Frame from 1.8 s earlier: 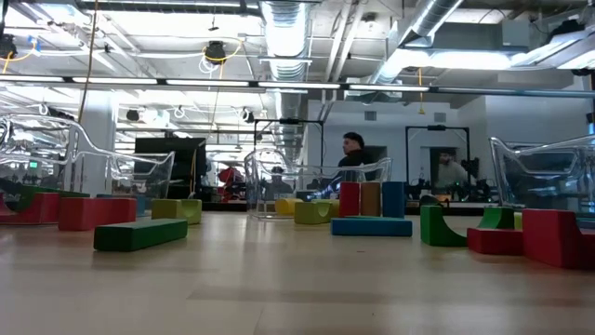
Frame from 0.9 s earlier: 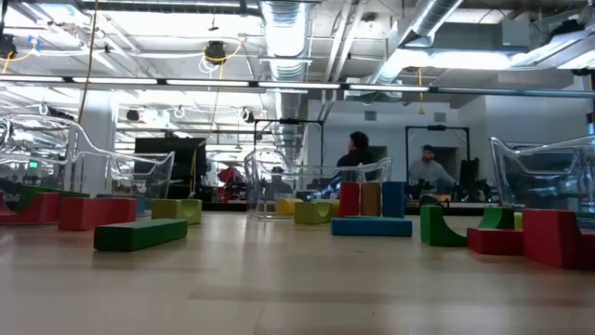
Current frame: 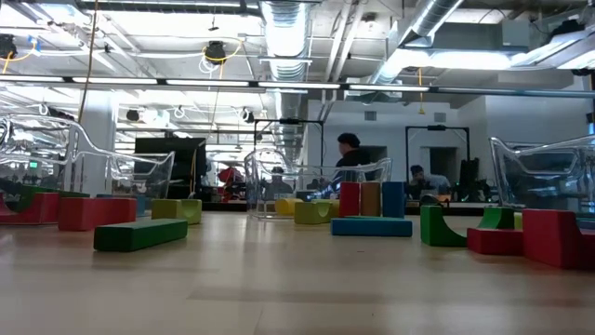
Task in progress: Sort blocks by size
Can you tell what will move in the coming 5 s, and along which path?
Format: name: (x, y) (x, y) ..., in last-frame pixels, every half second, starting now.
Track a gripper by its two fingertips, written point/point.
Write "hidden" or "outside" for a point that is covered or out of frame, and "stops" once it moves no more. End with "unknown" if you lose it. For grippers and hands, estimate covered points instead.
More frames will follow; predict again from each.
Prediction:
brown wooden cylinder block: hidden (305, 61) (319, 107) (329, 133) (335, 140) (330, 159) (329, 163) hidden hidden hidden hidden
robot's left gripper: outside (203, 40)/(185, 35) (203, 73)/(182, 76) (208, 63)/(190, 57) (213, 80)/(194, 72) (221, 91)/(203, 85) (221, 90)/(203, 84) (220, 92)/(202, 86) (215, 109)/(198, 108) (213, 117)/(195, 119) (195, 152)/(178, 158)
robot's right gripper: outside (308, 69)/(314, 63) (317, 113)/(323, 110) (331, 132)/(338, 132) (339, 138)/(344, 139) (329, 157)/(335, 159) (331, 160)/(336, 162) (330, 159)/(335, 162) (322, 147)/(328, 151) (335, 131)/(338, 136) (384, 99)/(380, 107)

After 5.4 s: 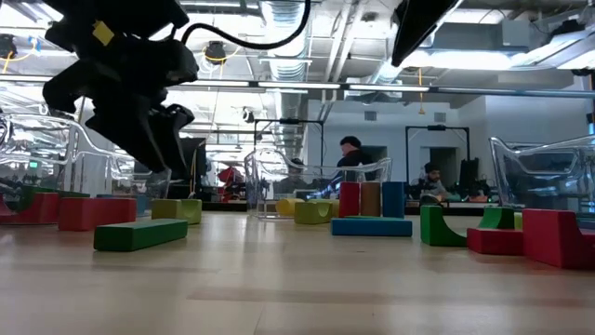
yellow arch block: (177, 211) (177, 211) (192, 212) (225, 140) (260, 66) (291, 1) hidden hidden hidden hidden hidden
robot's left gripper: (180, 174)/(161, 174) (177, 214)/(158, 219) (184, 222)/(175, 226) (200, 186)/(197, 187) (260, 45)/(257, 43) outside outside outside outside outside outside
robot's right gripper: (399, 53)/(393, 64) (409, 39)/(401, 51) (413, 30)/(404, 41) (415, 32)/(406, 39) (404, 15)/(394, 11) (358, 10)/outside outside outside outside outside outside

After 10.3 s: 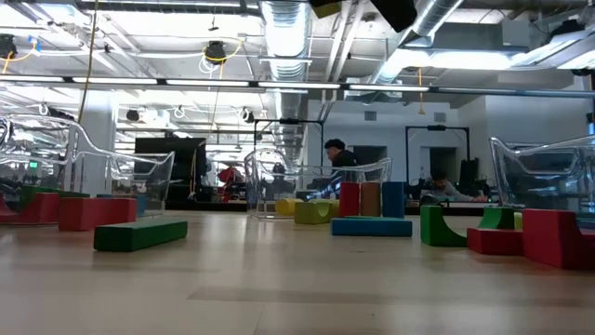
yellow arch block: (324, 3) (291, 23) (252, 41) (202, 57) (182, 80) (168, 62) (165, 37) (165, 33) (166, 34) (160, 40) (143, 50)
robot's left gripper: outside outside (123, 7)/outside (85, 19)/outside (116, 44)/(95, 33) (152, 11)/(138, 4) (181, 5)/(169, 2) (179, 14)/(167, 9) (176, 19)/(170, 18) (176, 15)/(170, 15) (153, 38)/(148, 38)
robot's right gripper: (314, 1)/outside (292, 28)/(293, 22) (244, 38)/(247, 37) (197, 63)/(201, 62) (175, 83)/(179, 82) (165, 47)/(168, 49) (159, 30)/(163, 33) (159, 31)/(162, 34) (159, 29)/(162, 32) (161, 34)/(167, 38) (199, 55)/(209, 59)

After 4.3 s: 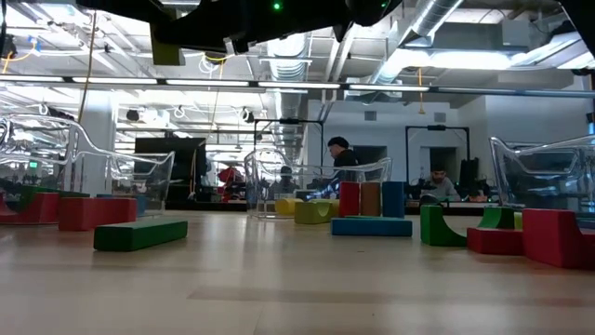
yellow arch block: (167, 36) (150, 46) (123, 71) (88, 106) (40, 173) (35, 197) stops
robot's left gripper: (178, 21)/(172, 21) (167, 15)/(162, 15) (122, 86)/(116, 87) (93, 111)/(86, 112) (94, 111)/(84, 112) (129, 84)/(110, 73) (149, 73)/(114, 60) (179, 116)/(132, 117) (184, 177)/(119, 181) (184, 209)/(110, 216) (178, 231)/(130, 235)
robot's right gripper: (160, 33)/(164, 35) (179, 43)/(189, 48) (220, 84)/(226, 85) (247, 105)/(247, 106) (280, 117)/(271, 117) (318, 131)/(301, 131) (346, 126)/(323, 127) (372, 14)/(345, 37) outside/(388, 8) outside/(428, 6) outside

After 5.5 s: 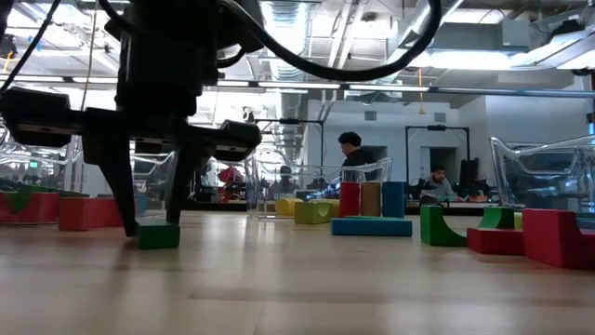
long flat green block: (156, 234) (160, 233) (179, 185) (203, 114) hidden hidden hidden hidden hidden hidden hidden
robot's left gripper: (165, 236)/(133, 238) (162, 261)/(128, 264) (184, 204)/(159, 206) (218, 45)/(197, 41) outside outside outside outside outside outside outside

